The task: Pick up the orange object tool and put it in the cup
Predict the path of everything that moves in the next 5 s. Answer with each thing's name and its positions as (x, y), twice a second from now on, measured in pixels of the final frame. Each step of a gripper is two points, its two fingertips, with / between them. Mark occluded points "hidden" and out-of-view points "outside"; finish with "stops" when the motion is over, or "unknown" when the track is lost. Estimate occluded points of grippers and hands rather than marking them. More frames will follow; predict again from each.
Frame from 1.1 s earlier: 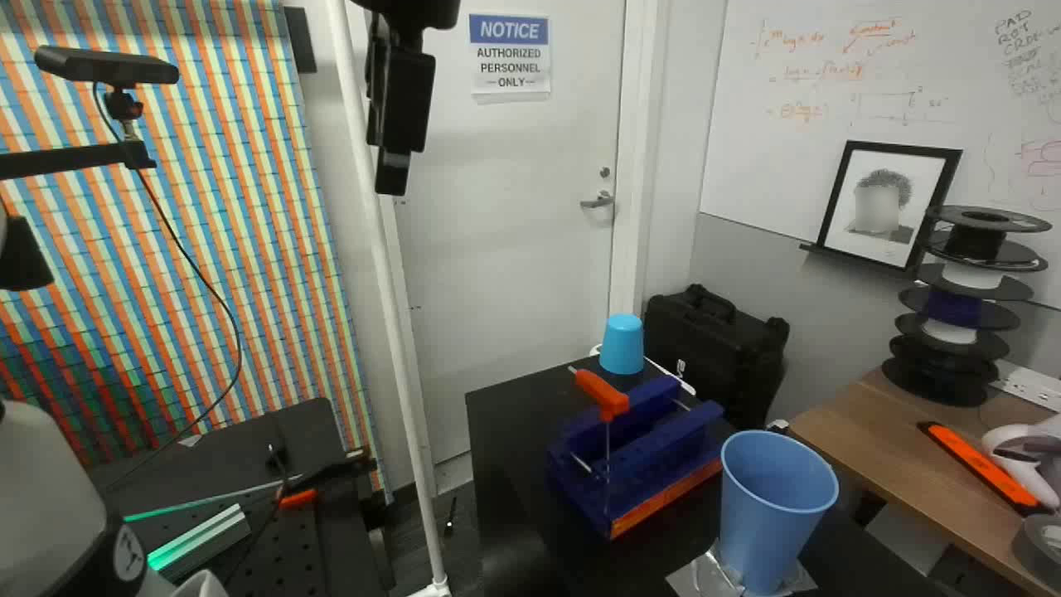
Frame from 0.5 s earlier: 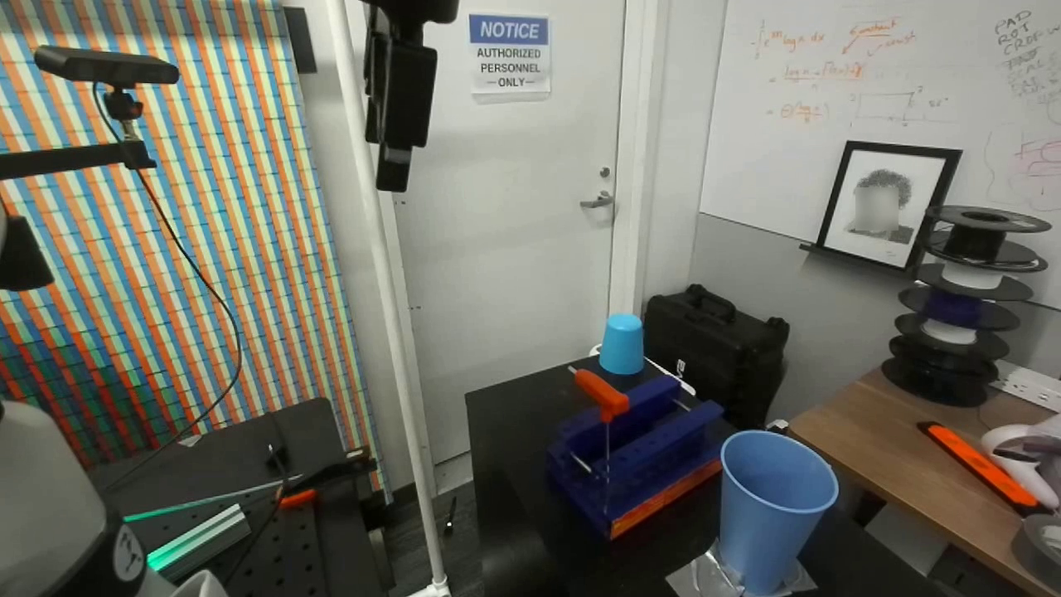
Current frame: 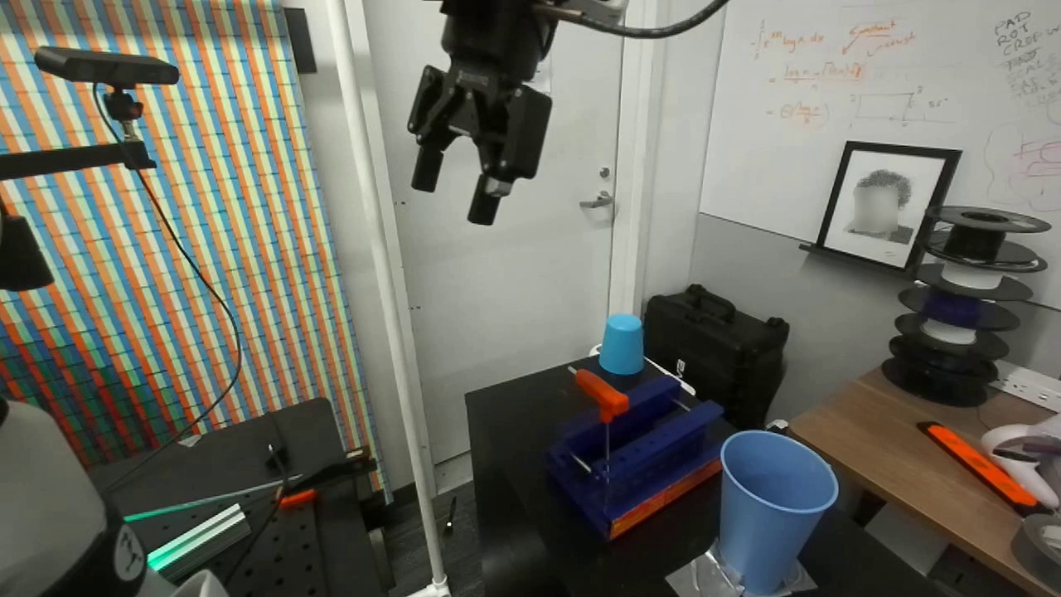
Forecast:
orange T-handle hex key: (603, 418) (603, 418) (603, 418) (603, 418) (600, 421) (595, 426) (593, 429) (593, 425) (610, 370) (640, 273) (706, 283)
gripper: (479, 224)/(425, 194) (604, 254)/(523, 242) (659, 314)/(572, 314) (634, 357)/(556, 365) (610, 389)/(553, 401) (609, 410)/(585, 416) (616, 414)/(575, 424) (608, 419)/(589, 424) (607, 366)/(587, 370) (627, 245)/(602, 251) (750, 203)/(716, 211)

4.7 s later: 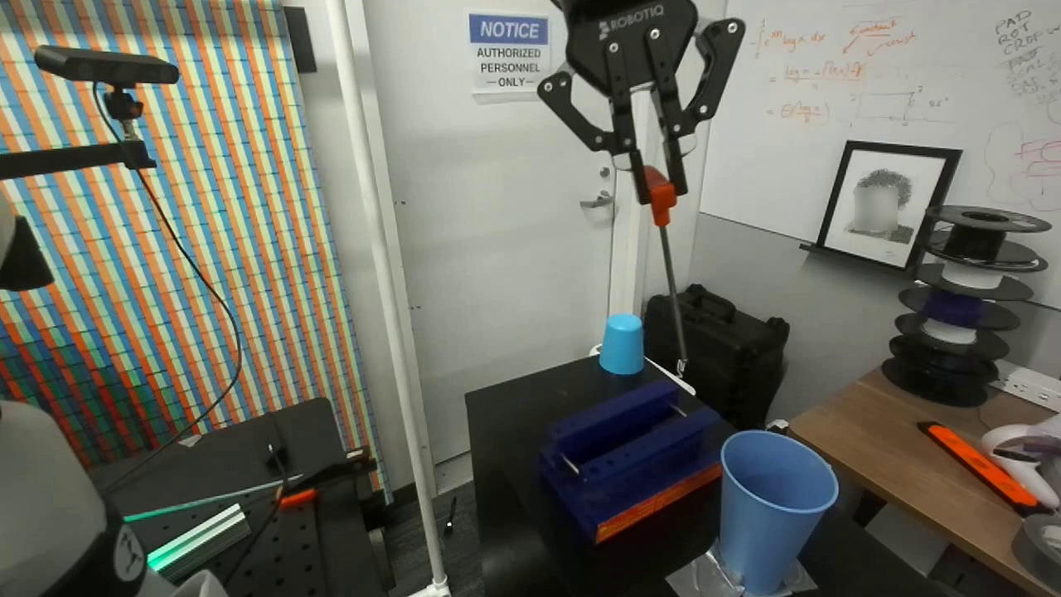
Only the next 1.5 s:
orange T-handle hex key: (666, 235) (740, 325) (761, 409) (743, 447)
gripper: (680, 196)/(651, 203) (783, 265)/(749, 270) (787, 379)/(757, 377) (789, 359)/(716, 350)

